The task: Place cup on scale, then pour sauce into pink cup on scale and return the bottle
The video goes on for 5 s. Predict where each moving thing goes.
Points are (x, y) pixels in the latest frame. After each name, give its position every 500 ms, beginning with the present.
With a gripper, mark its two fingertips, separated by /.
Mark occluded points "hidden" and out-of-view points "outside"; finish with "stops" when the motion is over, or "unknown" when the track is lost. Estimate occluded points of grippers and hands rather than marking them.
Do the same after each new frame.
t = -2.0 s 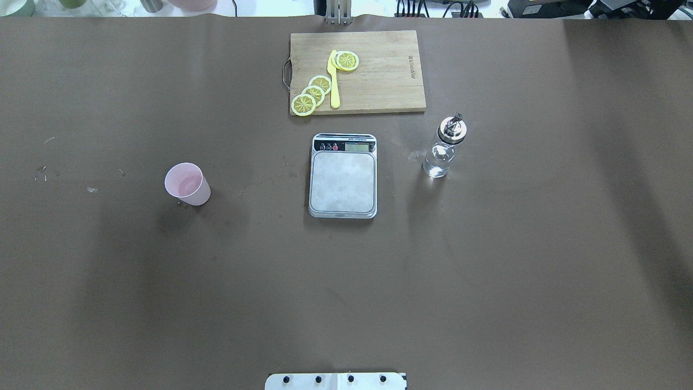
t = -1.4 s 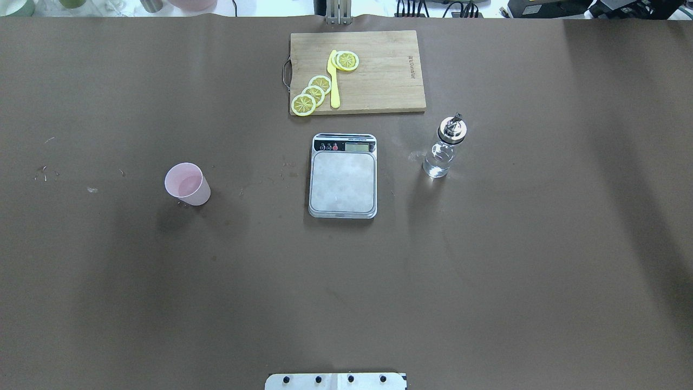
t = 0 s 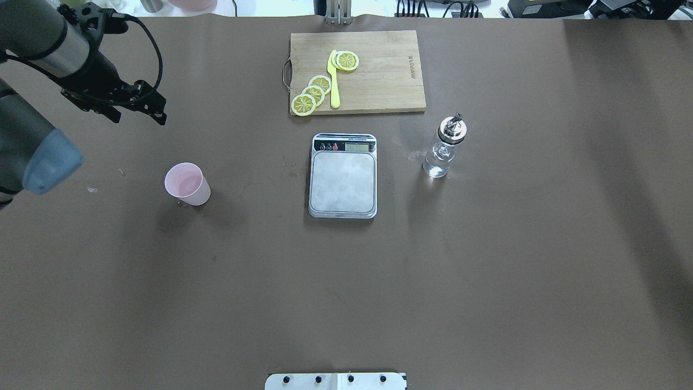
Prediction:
pink plastic cup: (187, 184) (187, 184) (187, 184) (188, 181) (189, 179) (201, 174) (236, 158) (294, 161) (336, 182) (344, 183) (344, 171)
robot's left gripper: (123, 121)/(164, 123) (139, 146)/(178, 151) (149, 163)/(187, 169) (157, 167)/(190, 173) (171, 171)/(187, 174) (188, 172)/(189, 172) (226, 155)/(227, 155) (283, 161)/(284, 161) (320, 178)/(321, 178) (330, 180)/(331, 180) (328, 168)/(329, 168)

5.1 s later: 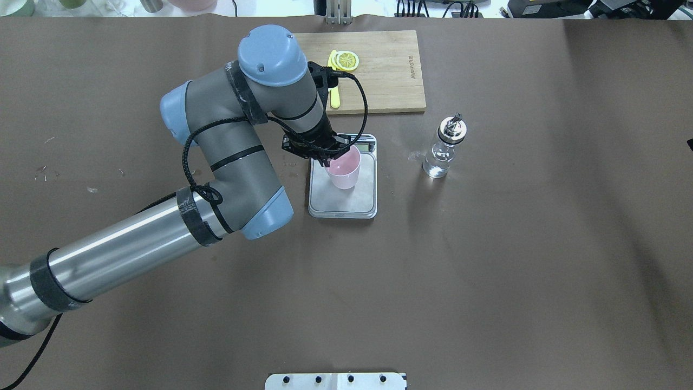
robot's left gripper: (327, 163)/(329, 163) (328, 158)/(331, 158) (317, 155)/(343, 156) (296, 133)/(337, 133) (222, 114)/(262, 116) (148, 106)/(187, 112) (103, 106)/(142, 114) (94, 103)/(135, 111) (73, 109)/(114, 116) (16, 115)/(58, 124) outside/(17, 145)
robot's right gripper: (691, 146)/outside (680, 148)/outside (657, 153)/(685, 133) (622, 164)/(646, 139) (573, 172)/(597, 146) (527, 181)/(552, 154) (497, 179)/(527, 153) (467, 179)/(499, 157) (449, 173)/(483, 154) (444, 169)/(478, 151) (442, 166)/(477, 149)

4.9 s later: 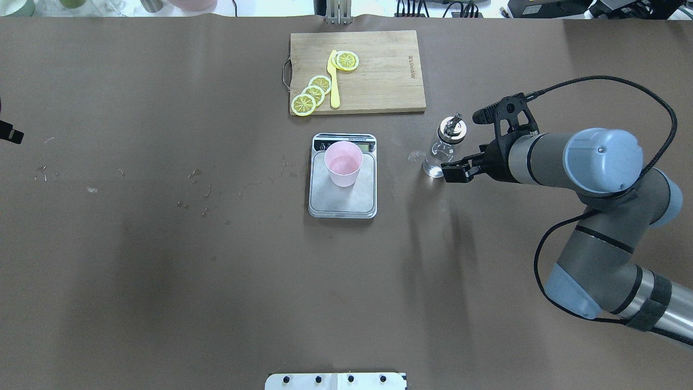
robot's left gripper: outside/(23, 141) outside/(11, 145) outside/(10, 144) outside/(10, 142) outside/(8, 141) stops
robot's right gripper: (443, 167)/(478, 150) (437, 162)/(472, 146) (439, 159)/(474, 143) (435, 160)/(471, 145) (427, 162)/(463, 147) (426, 158)/(462, 143) (428, 156)/(464, 141) (429, 154)/(464, 139) (426, 151)/(460, 137) (422, 147)/(456, 133) (425, 145)/(452, 134)

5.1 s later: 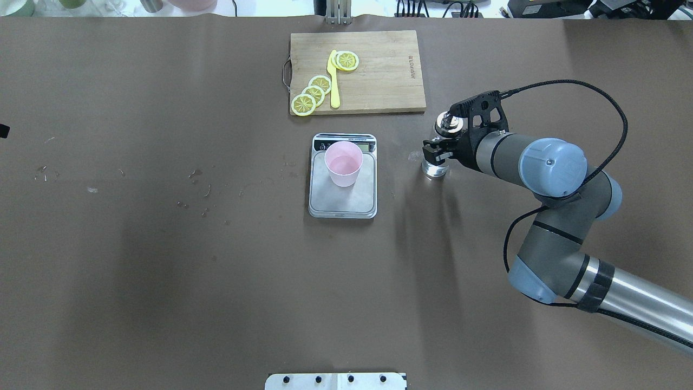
glass bottle with metal spout: (442, 144) (442, 144) (446, 137) (452, 130) (464, 127) hidden hidden hidden (435, 136) stops
robot's left gripper: outside/(9, 135) outside/(10, 135) outside/(10, 135) outside/(10, 135) outside/(10, 135) outside/(4, 136) outside outside outside outside outside
robot's right gripper: (426, 145)/(450, 135) (427, 145)/(451, 135) (431, 139)/(456, 129) (434, 130)/(461, 120) (447, 130)/(477, 115) (444, 144)/(472, 125) (437, 159)/(464, 137) (433, 158)/(458, 135) (420, 153)/(442, 127) (412, 148)/(431, 121) (424, 145)/(441, 118)

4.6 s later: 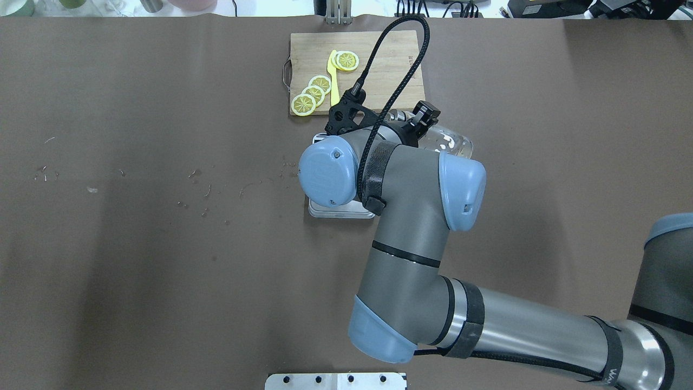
glass bottle with metal spout: (428, 133) (433, 133) (430, 137) (426, 139) (426, 130) (425, 119) (426, 113) (427, 110) (426, 107) (423, 103) (422, 94)
robot's right gripper: (414, 147)/(432, 121) (425, 145)/(441, 117) (421, 151)/(434, 123) (419, 150)/(430, 122) (420, 140)/(429, 111) (420, 128)/(425, 98) (423, 124)/(426, 94) (426, 121)/(427, 91) (424, 117)/(425, 88) (422, 114)/(423, 84) (410, 106)/(418, 77)

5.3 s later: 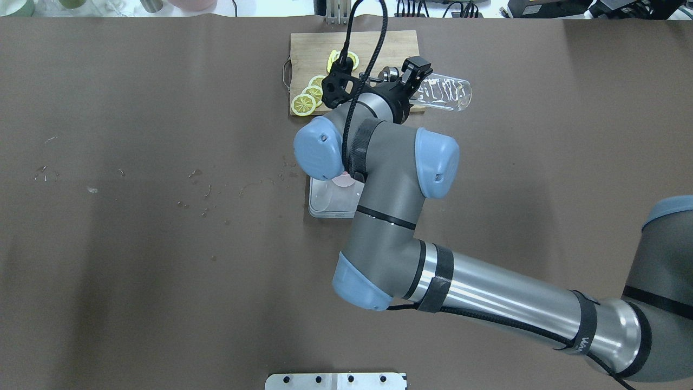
glass bottle with metal spout: (423, 88) (437, 86) (457, 91) (481, 91) (502, 106) (519, 121) (529, 130) (533, 136) stops
robot's right gripper: (413, 99)/(428, 71) (420, 97)/(441, 73) (438, 102)/(465, 81) (462, 99)/(492, 82) (484, 111)/(514, 98) (499, 124)/(527, 113) (510, 131)/(537, 122) (516, 137)/(542, 128) stops

